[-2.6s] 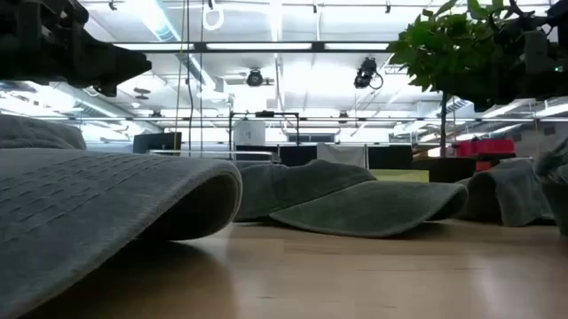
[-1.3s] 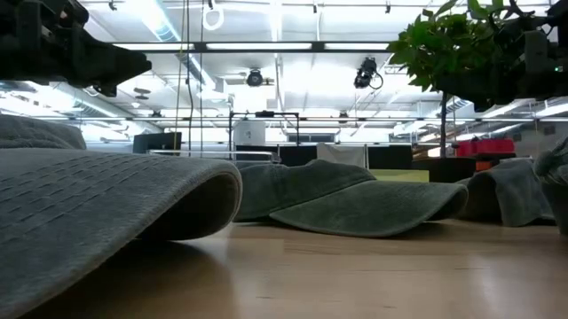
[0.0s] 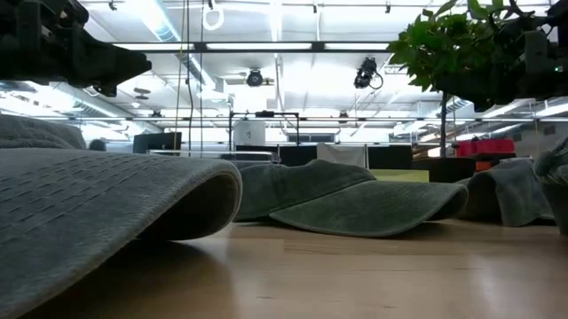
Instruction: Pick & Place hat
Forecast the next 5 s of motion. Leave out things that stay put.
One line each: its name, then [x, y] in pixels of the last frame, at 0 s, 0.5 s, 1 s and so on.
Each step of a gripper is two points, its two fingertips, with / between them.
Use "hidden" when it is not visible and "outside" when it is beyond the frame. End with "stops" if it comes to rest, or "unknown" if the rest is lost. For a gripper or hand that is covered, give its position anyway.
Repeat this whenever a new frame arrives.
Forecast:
green baseball cap: hidden hidden hidden hidden hidden hidden hidden hidden [218, 90] [244, 96] [262, 92]
grey baseball cap: [93, 202] [93, 202] [93, 202] [93, 202] [93, 202] [93, 202] [95, 202] [102, 200] [111, 197] stops
robot's left gripper: [151, 66]/[145, 60] [151, 66]/[145, 60] [151, 59]/[146, 48] [151, 37]/[146, 25] [144, 31]/[141, 13] [50, 128]/[61, 116] outside/[10, 156] [49, 198]/[51, 197] [227, 56]/[228, 55] [291, 66]/[292, 66] [263, 62]/[264, 61]
robot's right gripper: [436, 85]/[435, 86] [436, 85]/[435, 86] [436, 85]/[435, 86] [436, 85]/[435, 86] [436, 84]/[435, 85] [436, 84]/[435, 86] [436, 84]/[435, 86] [436, 84]/[435, 85] [434, 86]/[434, 87] [434, 86]/[434, 87] [446, 31]/[443, 35]

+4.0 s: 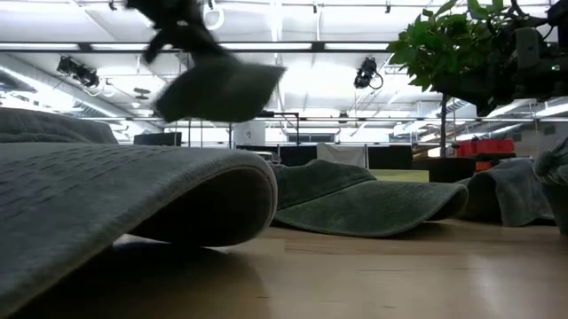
green baseball cap: [218, 90] [244, 96] [262, 92] [256, 96] [256, 101] [260, 109] [265, 117] [292, 123] [348, 113] [376, 132] [387, 175]
robot's left gripper: [227, 56]/[228, 55] [291, 66]/[292, 66] [263, 62]/[264, 61] [258, 69]/[259, 68] [247, 73]/[248, 73] [249, 72]/[250, 71] [249, 75]/[250, 74] [246, 86]/[249, 88] [244, 88]/[248, 89] [238, 90]/[243, 92] [237, 91]/[241, 93]
robot's right gripper: [434, 86]/[434, 87] [434, 86]/[434, 87] [446, 31]/[443, 35] outside/[420, 5] [309, 9]/[307, 7] [247, 74]/[246, 64] [253, 89]/[254, 88] [284, 119]/[284, 119] [344, 88]/[345, 88] [359, 133]/[361, 133] [372, 163]/[376, 163]

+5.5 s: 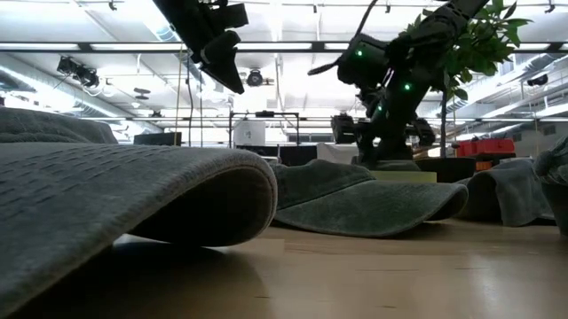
green baseball cap: [342, 198] [342, 198] [342, 198] [339, 198] [341, 164] [359, 79] [386, 103] [369, 156] [374, 172] stops
robot's left gripper: [237, 91]/[241, 93] [236, 93]/[239, 94] [235, 93]/[239, 95] [226, 82]/[229, 83] [213, 63]/[216, 62] [211, 64]/[215, 62] stops
robot's right gripper: [359, 159]/[371, 160] [336, 109]/[344, 112] [337, 113]/[326, 122] [345, 168]/[329, 176] [313, 156]/[312, 157] [317, 51]/[318, 51] [355, 105]/[356, 105] [354, 145]/[355, 145] [348, 150]/[353, 151] [316, 97]/[325, 99] [395, 41]/[388, 49]

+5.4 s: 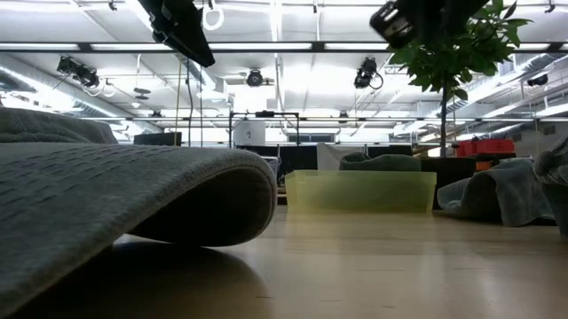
green baseball cap: [559, 186] [559, 186] [554, 192] [513, 187] [451, 170] [389, 153] [365, 151] [361, 156] [358, 157] [356, 161] [360, 159]
robot's right gripper: [445, 31]/[425, 44] outside/[512, 87] outside outside [336, 21]/[335, 21] [354, 100]/[355, 100] [349, 126]/[352, 127] [328, 107]/[335, 109] [347, 106]/[342, 98] [352, 151]/[342, 144] [348, 159]/[347, 158]

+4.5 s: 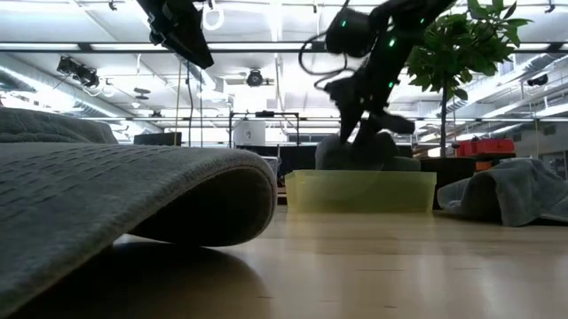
robot's left gripper: [207, 68]/[211, 65] [206, 68]/[211, 66] [206, 68]/[211, 66] [204, 70]/[208, 68] [204, 70]/[208, 68] [204, 70]/[208, 68] [204, 70]/[208, 68] [203, 70]/[207, 68] [193, 70]/[194, 62] [148, 79]/[132, 65] [116, 95]/[78, 77]
robot's right gripper: [352, 151]/[342, 144] [348, 159]/[347, 158] [348, 124]/[348, 124] [360, 123]/[360, 123] [350, 129]/[350, 129] [326, 151]/[326, 151] [338, 149]/[339, 147] [359, 110]/[359, 107] [424, 121]/[419, 124] [401, 118]/[394, 124] [364, 98]/[357, 105]

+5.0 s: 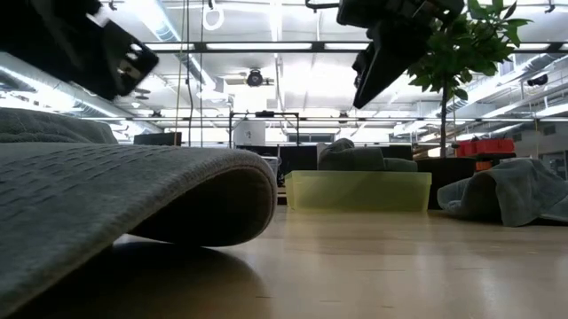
grey baseball cap: [111, 197] [111, 197] [114, 191] [191, 107] [217, 105] [213, 146] [211, 158] [209, 170] [208, 177] stops
robot's left gripper: [116, 95]/[78, 77] [111, 115]/[53, 84] [87, 200]/[60, 195] [211, 66]/[211, 66] [205, 75]/[205, 75] [197, 119]/[197, 119] [193, 141]/[193, 142] [194, 135]/[197, 141] [225, 86]/[230, 90] stops
robot's right gripper: [364, 98]/[357, 105] [361, 97]/[355, 104] [358, 98]/[352, 104] [355, 98]/[350, 104] [353, 97]/[348, 102] [351, 95]/[346, 101] [346, 92]/[342, 98] [346, 92]/[341, 98] [434, 131]/[423, 133] [522, 163]/[503, 167] [538, 196]/[525, 197]

